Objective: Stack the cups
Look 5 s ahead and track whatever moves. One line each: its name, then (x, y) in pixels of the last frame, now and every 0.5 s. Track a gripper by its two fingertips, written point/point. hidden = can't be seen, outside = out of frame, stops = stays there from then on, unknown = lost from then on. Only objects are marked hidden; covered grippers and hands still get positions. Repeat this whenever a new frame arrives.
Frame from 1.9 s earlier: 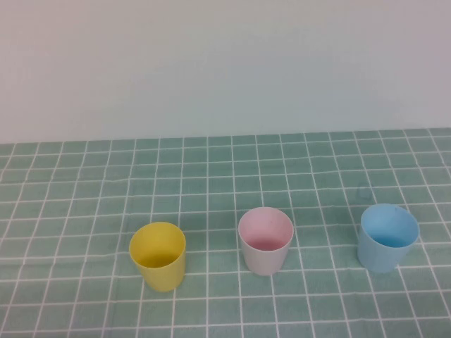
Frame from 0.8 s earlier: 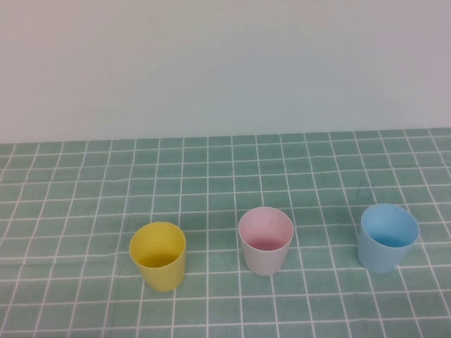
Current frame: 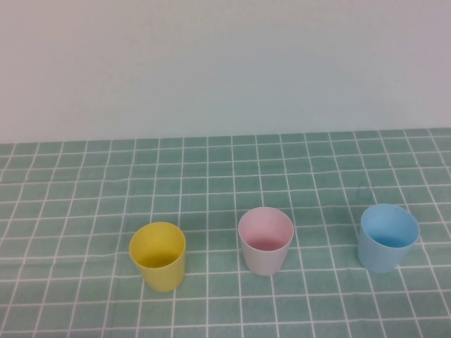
yellow cup: (159, 256) (159, 256) (159, 256) (159, 256) (159, 256) (159, 256) (159, 256) (159, 256) (159, 256) (160, 257) (180, 182)
robot's left gripper: outside outside outside outside outside (59, 260)/(61, 260) (109, 239)/(137, 240) (119, 239)/(148, 242) (125, 253)/(153, 255) (138, 253)/(140, 253) (138, 178)/(140, 178)

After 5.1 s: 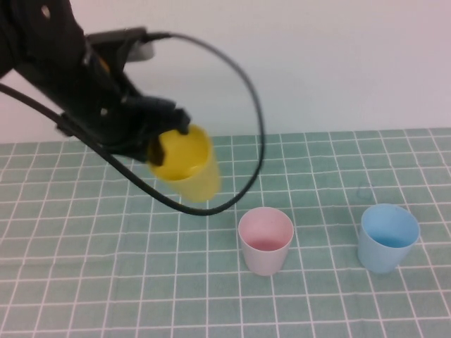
yellow cup: (185, 163) (252, 187) (254, 204) (252, 210) (252, 214) (256, 215) (256, 215) (256, 215) (264, 231) (266, 234) (266, 234)
robot's left gripper: (158, 160)/(160, 160) (228, 182)/(229, 182) (236, 195)/(237, 196) (231, 202)/(233, 203) (232, 206)/(233, 206) (238, 205)/(239, 206) (238, 205)/(239, 206) (238, 205)/(239, 206) (231, 201)/(245, 206) (218, 123)/(222, 125) (133, 37)/(133, 37)

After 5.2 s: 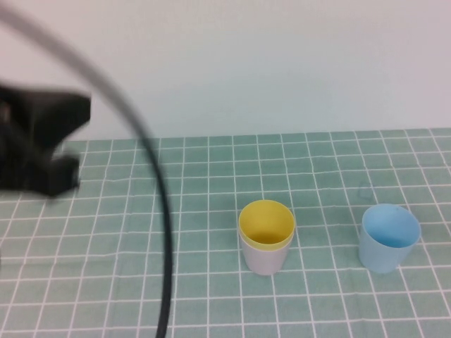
blue cup: (388, 238) (388, 238) (388, 238) (388, 238) (369, 230) (321, 210) (274, 191) (263, 186) (265, 195) (265, 213) (265, 225)
robot's left gripper: (85, 106)/(85, 106) (39, 225)/(40, 225) (34, 240)/(34, 240) (31, 240)/(31, 240) (28, 247)/(28, 247) (37, 253)/(37, 253) outside outside outside outside outside
robot's right gripper: outside (424, 200)/(450, 194) (398, 221)/(423, 209) (402, 233)/(427, 221) (405, 233)/(409, 232) (375, 161)/(377, 161) (278, 168)/(279, 167) (281, 169)/(283, 168) (279, 171)/(280, 170) (285, 190)/(286, 189) (274, 207)/(292, 195)

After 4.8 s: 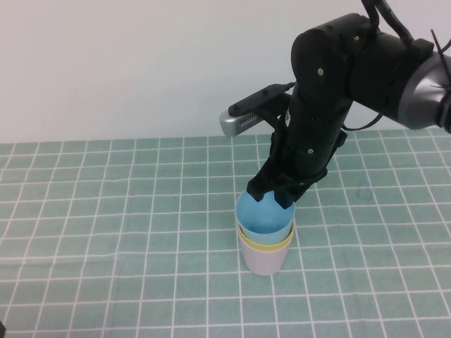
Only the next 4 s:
robot's right gripper: (280, 203)/(286, 199) (273, 192)/(294, 178) (312, 89)/(312, 88) outside outside outside outside outside outside

